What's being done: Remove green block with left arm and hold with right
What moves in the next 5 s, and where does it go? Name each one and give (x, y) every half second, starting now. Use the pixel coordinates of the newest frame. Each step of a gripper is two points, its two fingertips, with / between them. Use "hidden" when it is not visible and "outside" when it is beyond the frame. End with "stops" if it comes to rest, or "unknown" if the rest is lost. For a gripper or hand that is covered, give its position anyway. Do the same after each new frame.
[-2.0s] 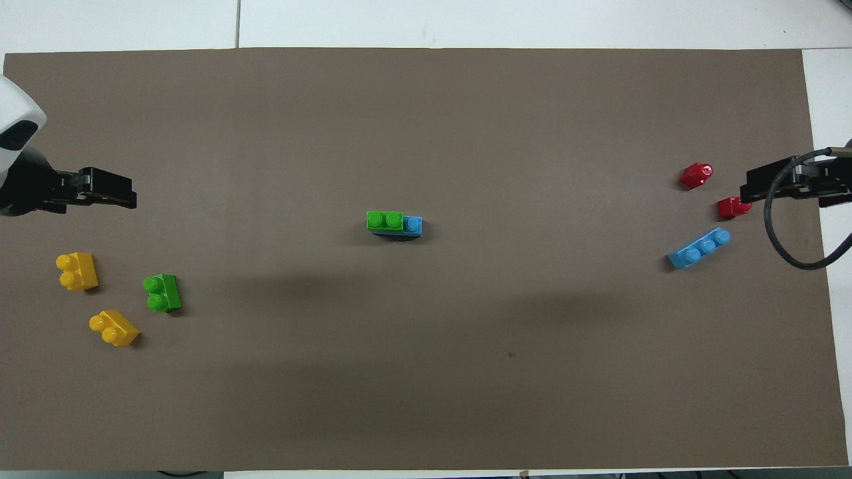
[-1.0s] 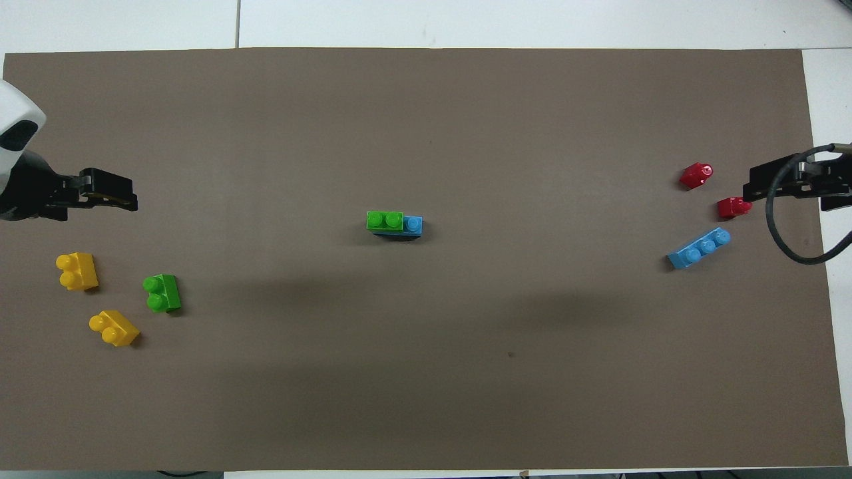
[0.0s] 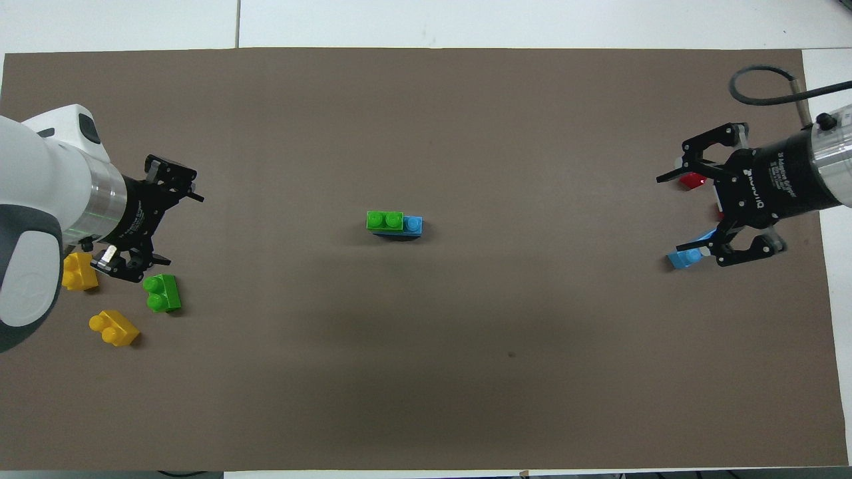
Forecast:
robot's left gripper: (198, 198)/(170, 257) (243, 209)/(232, 270) (281, 209)/(281, 268) (317, 212)/(323, 266) (333, 210)/(340, 262) (353, 207)/(363, 256) (369, 203)/(380, 250) stops
robot's right gripper: (671, 243)/(653, 182) (592, 219)/(580, 164) (528, 204)/(521, 150) (490, 210)/(486, 160) (464, 209)/(462, 162) (440, 218)/(439, 172) (422, 228)/(422, 184) (419, 238)/(420, 194) (408, 241)/(410, 198) (412, 246)/(413, 203) (413, 237)/(416, 206)

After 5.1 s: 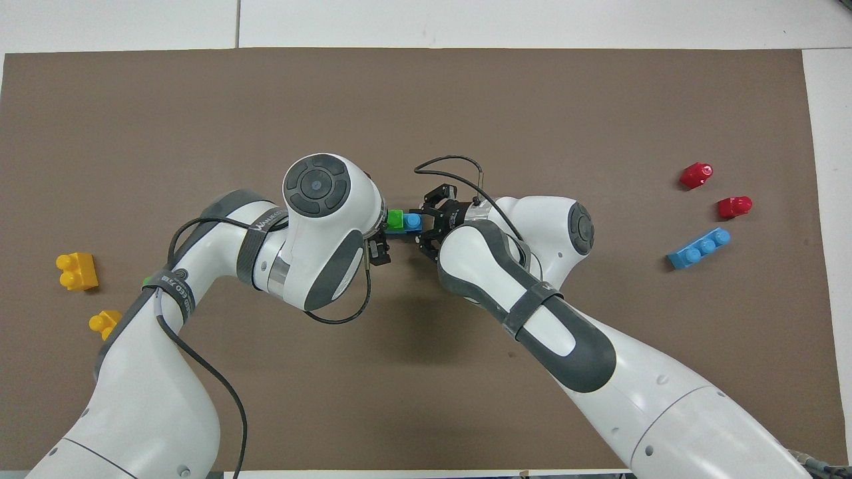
green two-stud block: (385, 218) (383, 220) (378, 220) (372, 219) (320, 221) (251, 222) (191, 231) (188, 235) (189, 229) (180, 226) (174, 221)
long blue block: (397, 224) (393, 222) (388, 223) (383, 222) (381, 222) (401, 200) (509, 162) (592, 170) (626, 190) (638, 197) (639, 200)
robot's left gripper: (371, 199)/(382, 245) (371, 199)/(382, 245) (376, 210)/(381, 229) (367, 210)/(372, 230) (310, 214)/(314, 234) (240, 211)/(240, 231) (184, 220)/(177, 239) (189, 222)/(180, 239) (193, 215)/(184, 231) (171, 215)/(162, 230) (173, 207)/(165, 222)
robot's right gripper: (412, 233)/(414, 210) (410, 229)/(411, 212) (405, 229)/(407, 212) (398, 230)/(400, 214) (398, 230)/(400, 213) (416, 204)/(416, 186) (532, 167)/(531, 148) (607, 179)/(606, 162) (635, 200)/(633, 183) (653, 206)/(651, 189) (651, 207)/(649, 191)

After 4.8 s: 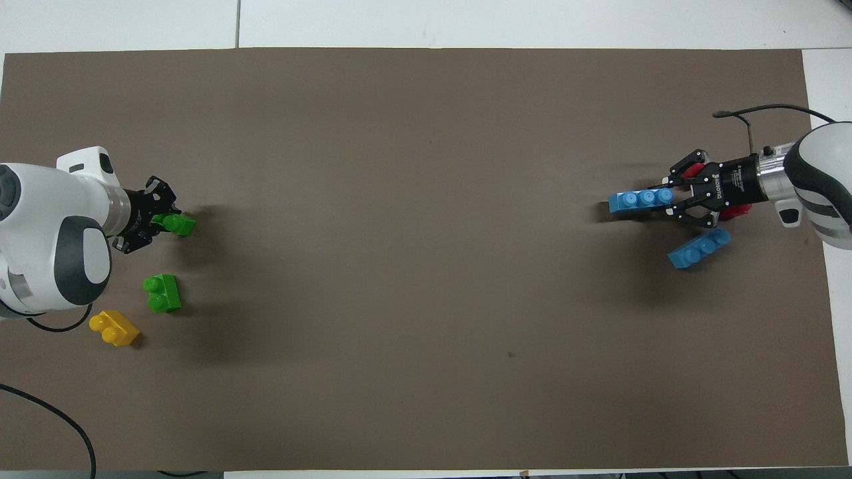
robot's left gripper: (172, 210)/(164, 225) (172, 200)/(164, 215) (182, 192)/(160, 232) (161, 187)/(136, 230) (137, 175)/(96, 218) (121, 202)/(57, 218) (107, 223)/(38, 231) (96, 233)/(24, 240) (89, 241)/(16, 245) stops
robot's right gripper: (653, 208)/(650, 191) (646, 207)/(645, 191) (644, 207)/(642, 190) (645, 210)/(641, 179) (660, 188)/(656, 143) (704, 174)/(688, 123) (739, 161)/(690, 127) (806, 173)/(735, 162) (848, 194)/(769, 193) outside/(775, 194) (845, 191)/(766, 191)

